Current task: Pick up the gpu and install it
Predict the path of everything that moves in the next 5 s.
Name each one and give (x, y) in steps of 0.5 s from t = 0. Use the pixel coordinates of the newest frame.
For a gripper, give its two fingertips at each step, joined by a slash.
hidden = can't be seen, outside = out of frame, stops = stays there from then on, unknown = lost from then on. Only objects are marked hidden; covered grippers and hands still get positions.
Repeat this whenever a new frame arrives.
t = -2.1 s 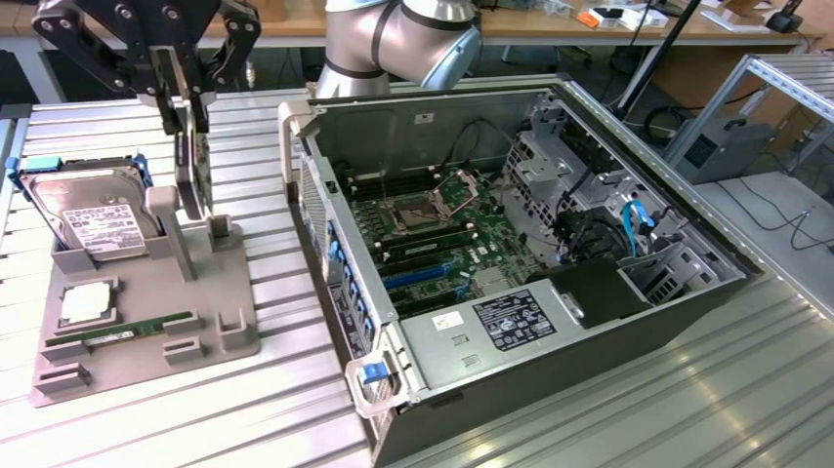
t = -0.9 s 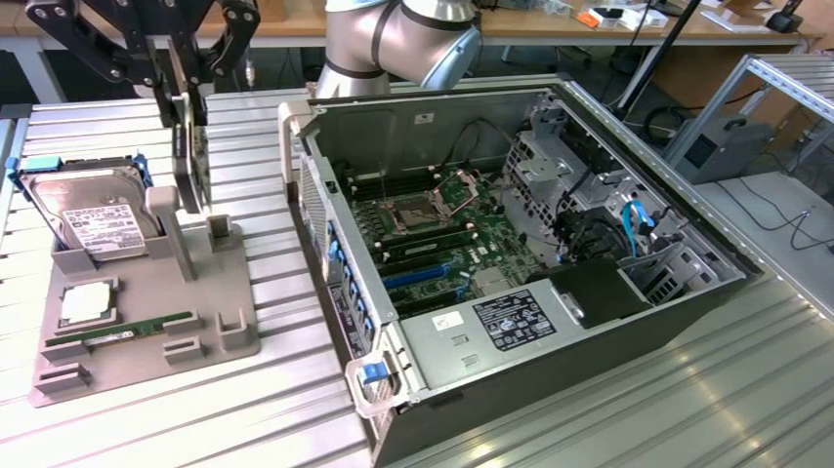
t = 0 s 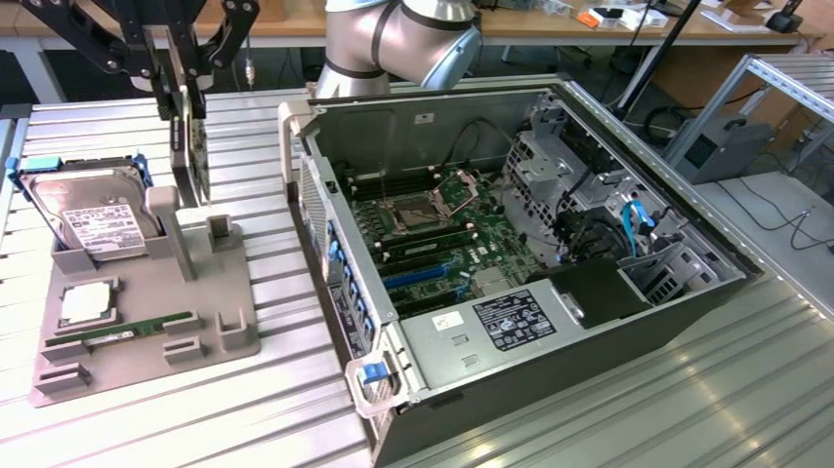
graphics card: (186, 138) (188, 137) (191, 136) (196, 135) (201, 135) (207, 134) (213, 133) (219, 132) (226, 131) (233, 131) (240, 130)
black two-finger gripper: (169, 120)/(199, 118) (171, 120)/(201, 118) (174, 119)/(204, 118) (179, 118)/(209, 117) (184, 118)/(214, 117) (189, 118)/(219, 116) (195, 117)/(224, 116) (201, 117)/(229, 116) (208, 116)/(236, 115) (215, 116)/(242, 115) (222, 115)/(249, 114)

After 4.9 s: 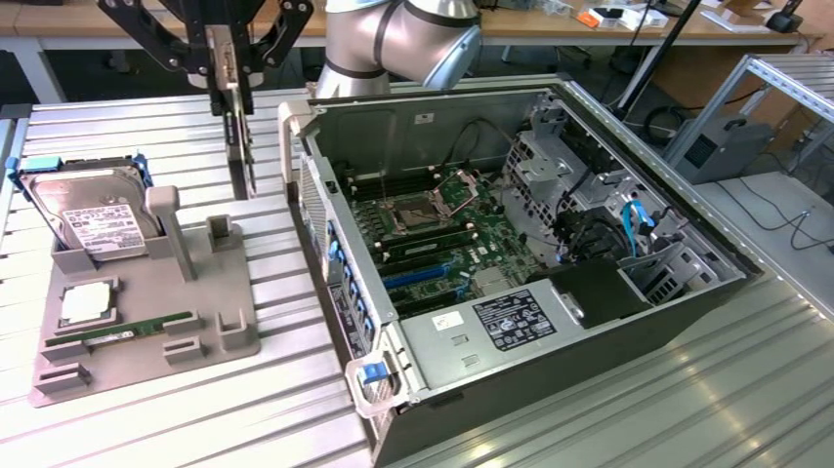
graphics card: (238, 130) (248, 130) (253, 129) (259, 128) (266, 127) (272, 127) (277, 127) (283, 126) (289, 126) (295, 125) (300, 124)
black two-finger gripper: (220, 116)/(248, 114) (228, 114)/(255, 113) (234, 114)/(262, 113) (240, 114)/(268, 113) (246, 113)/(274, 112) (252, 112)/(279, 111) (259, 112)/(285, 110) (265, 111)/(291, 110) (271, 110)/(298, 109) (277, 110)/(305, 109) (283, 109)/(309, 108)

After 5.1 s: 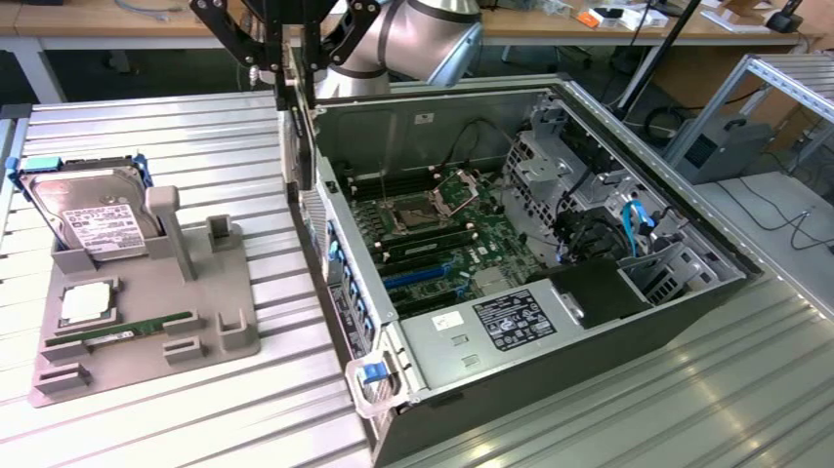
graphics card: (301, 124) (305, 124) (310, 124) (314, 124) (319, 124) (324, 124) (326, 124) (329, 124) (332, 124) (336, 124) (339, 123)
black two-finger gripper: (284, 109)/(310, 108) (288, 109)/(314, 108) (293, 109)/(319, 108) (297, 108)/(324, 107) (302, 108)/(328, 107) (307, 108)/(333, 107) (309, 107)/(336, 106) (312, 107)/(338, 105) (315, 107)/(341, 105) (319, 107)/(345, 105) (322, 107)/(349, 105)

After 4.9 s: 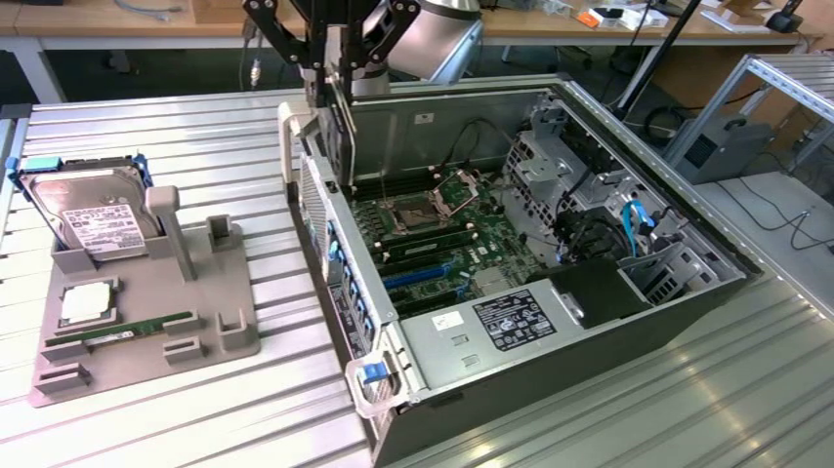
graphics card: (339, 124) (342, 123) (345, 123) (347, 122) (351, 122) (355, 122) (359, 121) (364, 121) (369, 121) (374, 121) (378, 121)
black two-finger gripper: (322, 107)/(348, 105) (325, 106)/(351, 105) (328, 106)/(354, 104) (332, 105)/(356, 104) (335, 105)/(360, 104) (340, 105)/(364, 104) (345, 104)/(368, 103) (350, 104)/(373, 103) (355, 104)/(378, 103) (360, 104)/(383, 103) (365, 104)/(387, 103)

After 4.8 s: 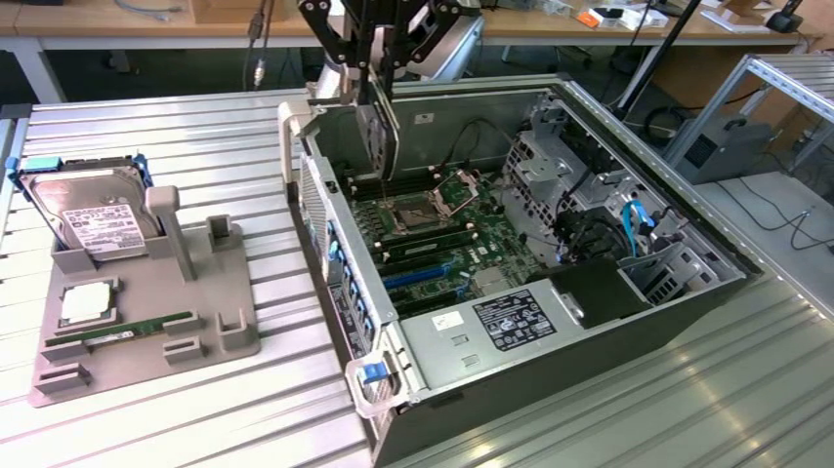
graphics card: (377, 121) (380, 122) (384, 122) (390, 123) (396, 123) (402, 123) (408, 124) (412, 124) (415, 126) stops
black two-finger gripper: (364, 104)/(386, 103) (367, 105)/(389, 103) (371, 106)/(393, 103) (378, 107)/(399, 104) (384, 107)/(405, 104) (390, 108)/(411, 105) (396, 109)/(417, 105) (401, 111)/(421, 107) (404, 112)/(424, 108) stops

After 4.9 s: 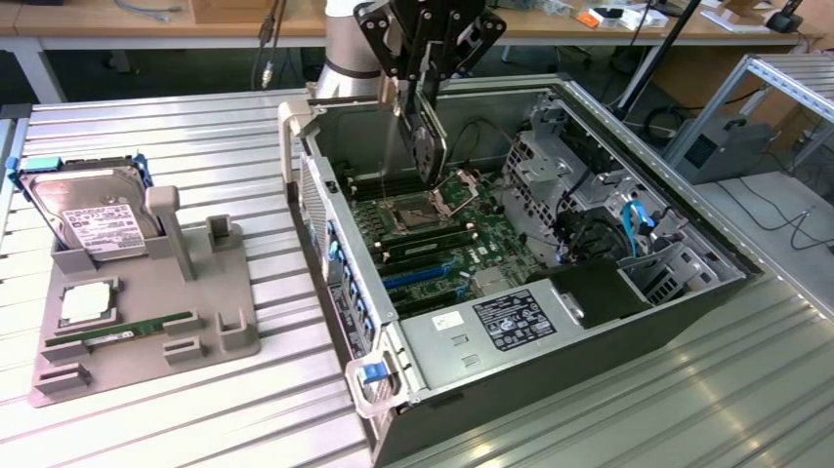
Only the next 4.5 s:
black two-finger gripper: (409, 114)/(429, 109) (411, 115)/(431, 110) (413, 116)/(433, 111) (415, 117)/(435, 111) (417, 119)/(437, 112) (419, 120)/(438, 113) (421, 121)/(440, 114) stops

